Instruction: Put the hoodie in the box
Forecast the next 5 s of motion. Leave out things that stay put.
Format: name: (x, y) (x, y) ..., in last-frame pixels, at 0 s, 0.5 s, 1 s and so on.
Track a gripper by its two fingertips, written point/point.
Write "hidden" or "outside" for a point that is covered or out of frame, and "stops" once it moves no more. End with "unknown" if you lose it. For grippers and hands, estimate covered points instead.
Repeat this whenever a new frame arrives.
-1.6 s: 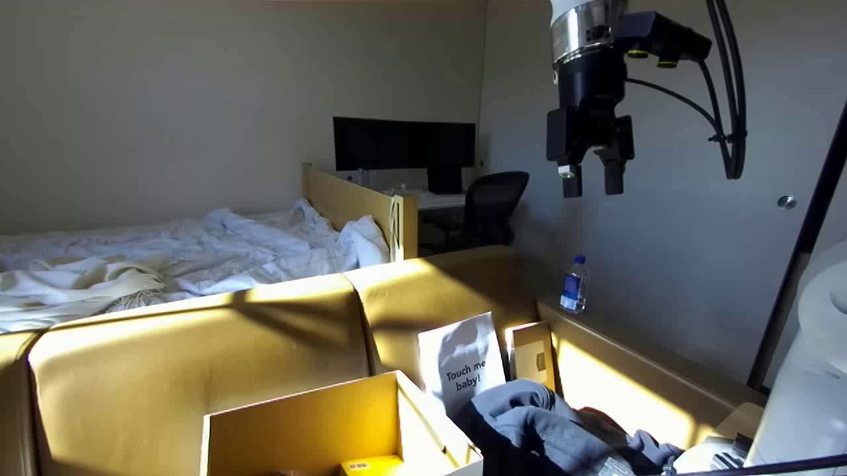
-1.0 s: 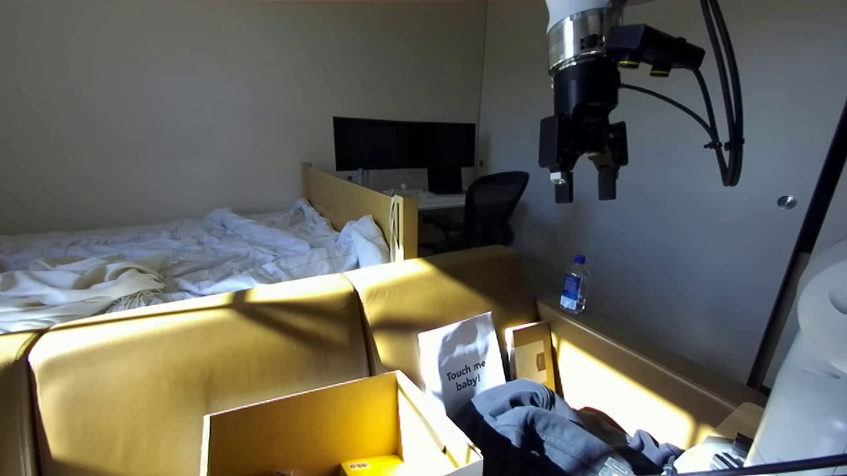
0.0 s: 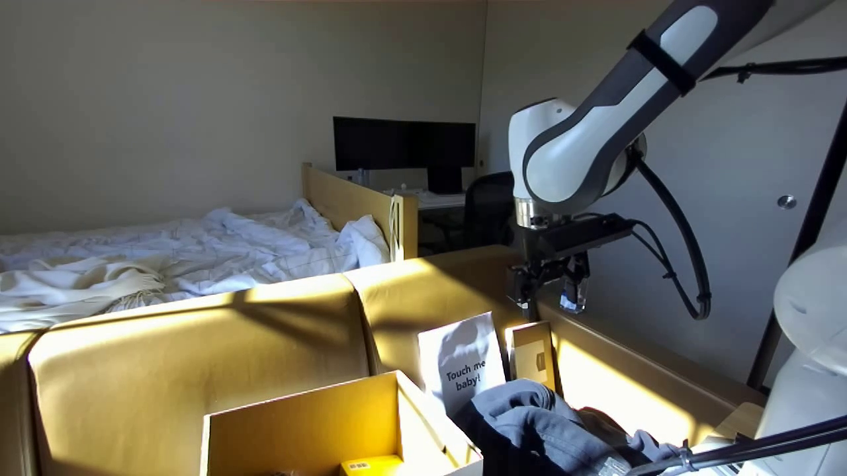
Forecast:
dark blue hoodie: (556, 435) (556, 435) (556, 435) (556, 435) (556, 435) (556, 438) (556, 440) (554, 441) (550, 440) (528, 413) (494, 371)
gripper: (571, 302)/(531, 318) (588, 324)/(553, 347) (596, 367)/(565, 392) (573, 378)/(538, 400) (498, 422)/(457, 430) (512, 411)/(477, 420) (533, 431)/(500, 444) (543, 448)/(518, 462) (521, 449)/(510, 454) (472, 394)/(466, 394) (441, 303)/(436, 302)

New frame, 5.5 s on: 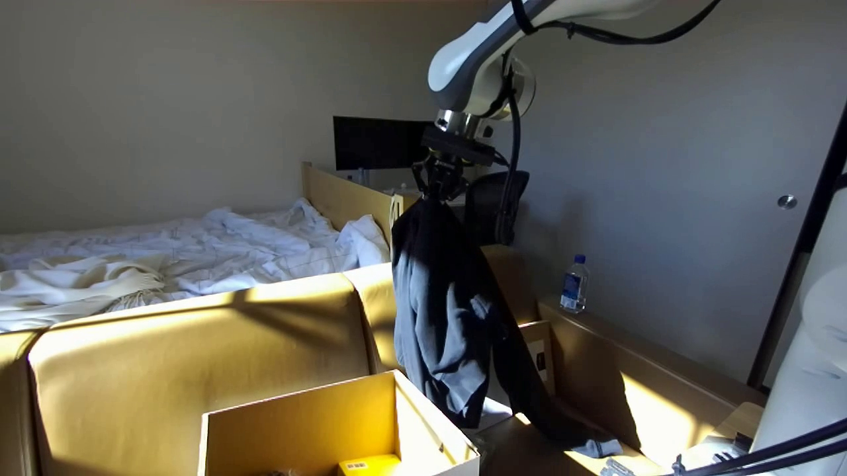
dark blue hoodie: (458, 325) (418, 269) (379, 212) (354, 149) (341, 84) (284, 80) (251, 191) (232, 347) (274, 391) (400, 393) (370, 415)
gripper: (432, 213)/(427, 211) (437, 199)/(432, 197) (388, 117)/(383, 114) outside outside outside outside (191, 171)/(187, 164) (343, 262)/(340, 257) (411, 281)/(410, 276) (324, 353)/(323, 347)

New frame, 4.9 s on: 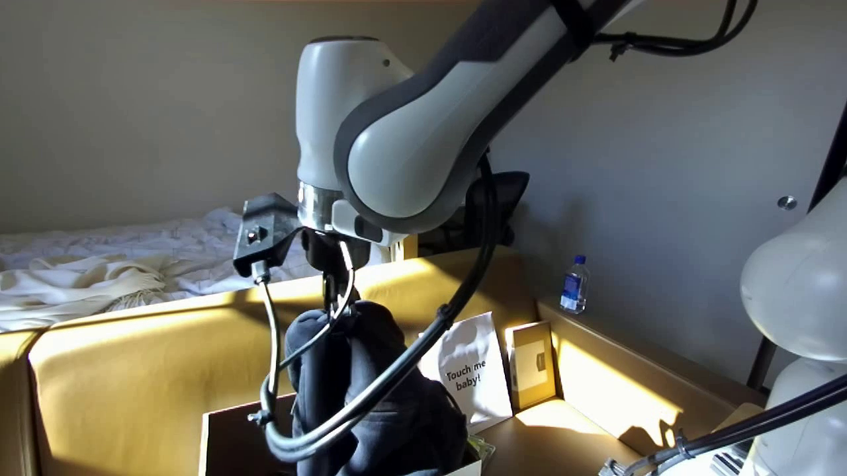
dark blue hoodie: (372, 413) (358, 435) (353, 436) (348, 436) (341, 436) (334, 435) stops
gripper: (335, 340)/(334, 334) (352, 404)/(350, 397) (359, 432)/(355, 425) (347, 397)/(335, 382) (300, 347)/(280, 317) (285, 409)/(269, 366) (335, 251)/(328, 217) (376, 176)/(359, 149) (428, 152)/(398, 132) (482, 136)/(438, 122) (500, 153)/(457, 141)

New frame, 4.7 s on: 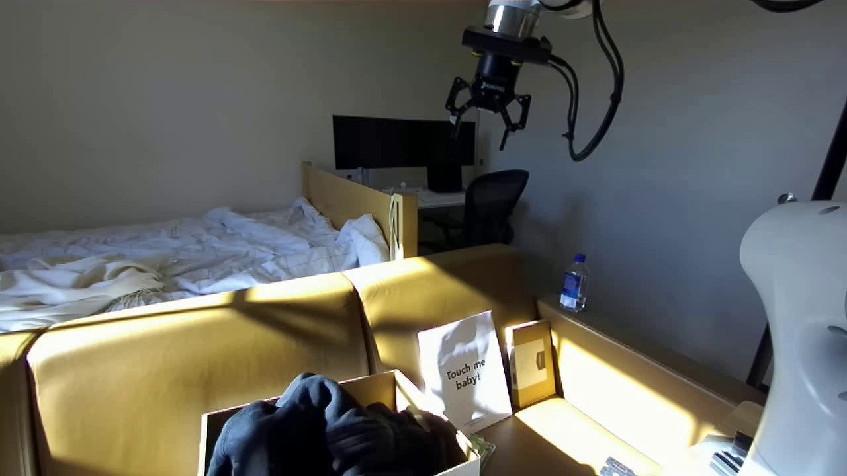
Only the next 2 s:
gripper: (499, 151)/(456, 139) (495, 151)/(453, 137) (504, 175)/(455, 166) (539, 178)/(497, 183) (524, 171)/(490, 178)

